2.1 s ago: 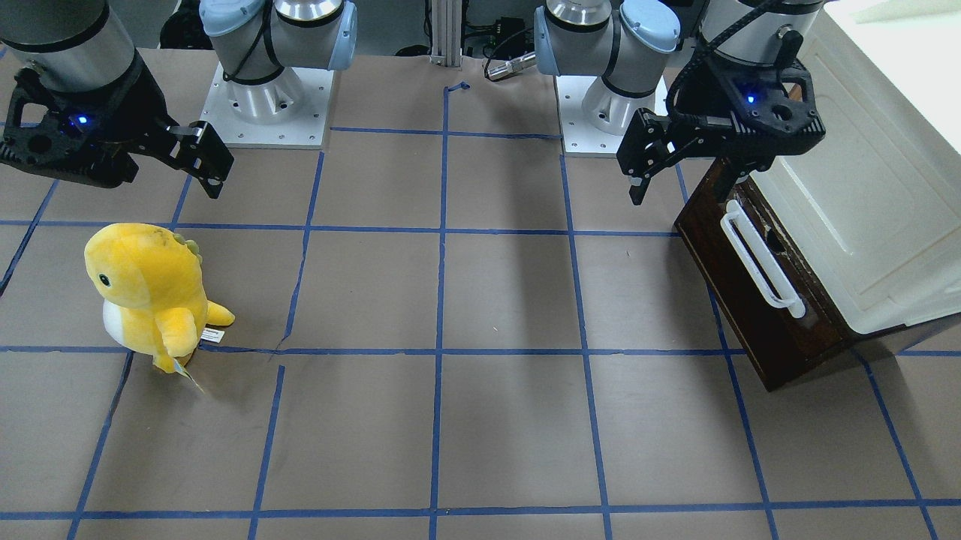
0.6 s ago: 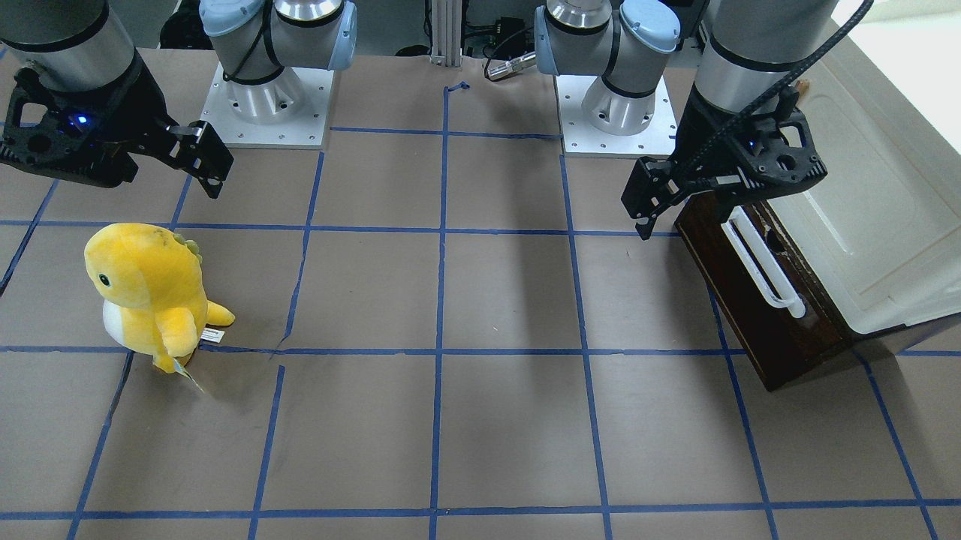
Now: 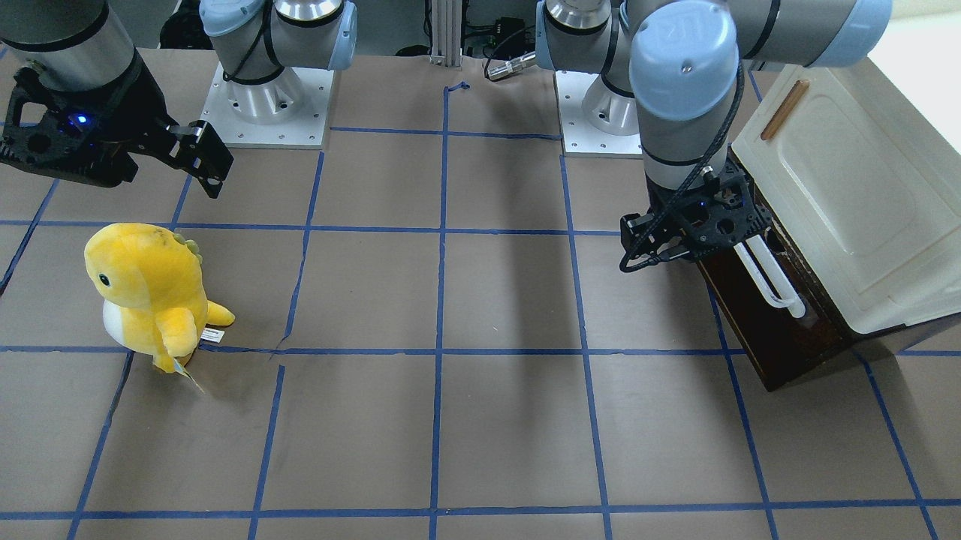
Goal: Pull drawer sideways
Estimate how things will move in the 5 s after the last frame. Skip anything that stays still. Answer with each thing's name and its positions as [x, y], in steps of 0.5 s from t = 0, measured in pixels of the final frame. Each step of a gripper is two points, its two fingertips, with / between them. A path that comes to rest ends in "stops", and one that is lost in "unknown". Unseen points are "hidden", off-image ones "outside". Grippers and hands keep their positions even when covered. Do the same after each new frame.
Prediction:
robot's left gripper: [717, 229]/[653, 258] [743, 234]/[685, 263] [761, 248]/[704, 271] [762, 258]/[708, 274] [782, 259]/[727, 275] [793, 263]/[740, 280] [784, 267]/[734, 287] [780, 268]/[739, 284] [782, 265]/[741, 281] [778, 266]/[745, 279] [774, 268]/[750, 278]

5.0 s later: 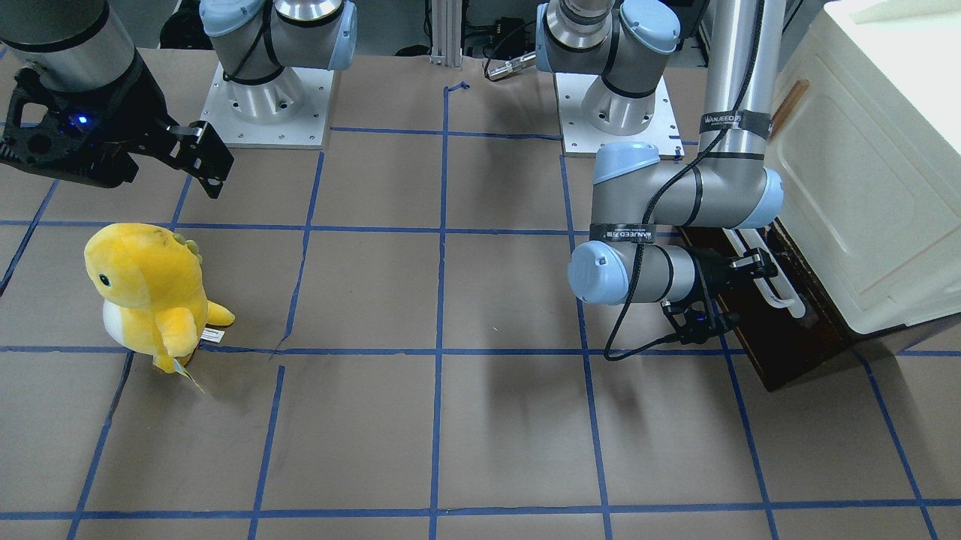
dark brown drawer with white handle: [778, 270] [778, 270] [778, 270] [778, 270] [777, 270] [776, 272] [770, 273] [765, 274] [759, 276] [752, 277] [748, 278]
robot's left gripper: [774, 268]/[750, 278] [772, 269]/[753, 277] [769, 272]/[757, 277] [770, 273]/[759, 277] [771, 275]/[759, 279] [768, 278]/[757, 282] [759, 281]/[748, 285] [751, 284]/[740, 289] [742, 289]/[730, 294] [730, 296]/[719, 300] [725, 297]/[714, 302]

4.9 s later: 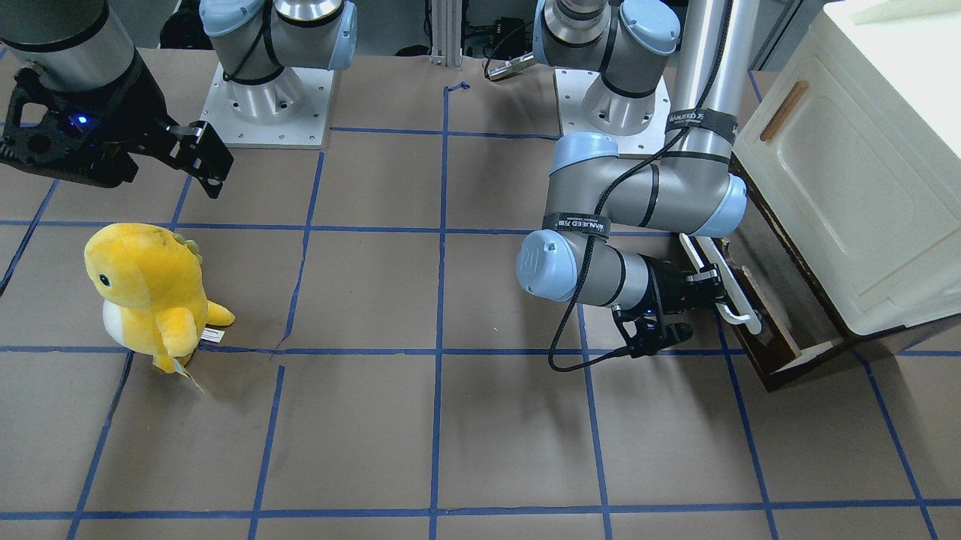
robot's left gripper: [726, 297]/[715, 302] [723, 302]/[715, 305] [713, 308]/[711, 309] [679, 321]/[672, 323] [709, 292]/[656, 304] [747, 253]/[673, 267] [743, 247]/[673, 258] [731, 215]/[662, 223] [711, 189]/[641, 197] [706, 184]/[635, 191] [705, 185]/[634, 191]

